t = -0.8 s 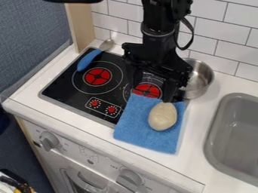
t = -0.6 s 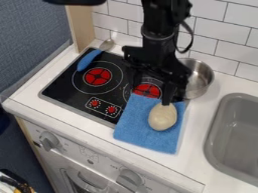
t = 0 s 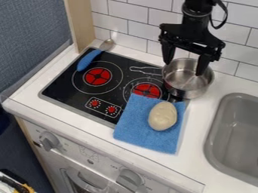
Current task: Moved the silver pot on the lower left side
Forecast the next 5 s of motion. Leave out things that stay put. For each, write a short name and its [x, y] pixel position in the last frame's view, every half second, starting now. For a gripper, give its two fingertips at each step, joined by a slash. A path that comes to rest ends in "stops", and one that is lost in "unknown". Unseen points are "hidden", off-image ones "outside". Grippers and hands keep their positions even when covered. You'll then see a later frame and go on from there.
silver pot: [187, 78] [187, 78] [187, 78] [188, 76] [189, 74] [160, 71] [113, 68] [74, 68] [69, 80] [63, 91] [60, 94]
black robot gripper: [167, 64]/[198, 75] [187, 77]/[218, 84] [200, 87]/[230, 97] [205, 84]/[225, 91] [210, 81]/[220, 85] [183, 79]/[188, 81] [134, 77]/[139, 80] [93, 78]/[98, 81] [86, 89]/[91, 93] [80, 101]/[84, 104] [78, 104]/[82, 108]

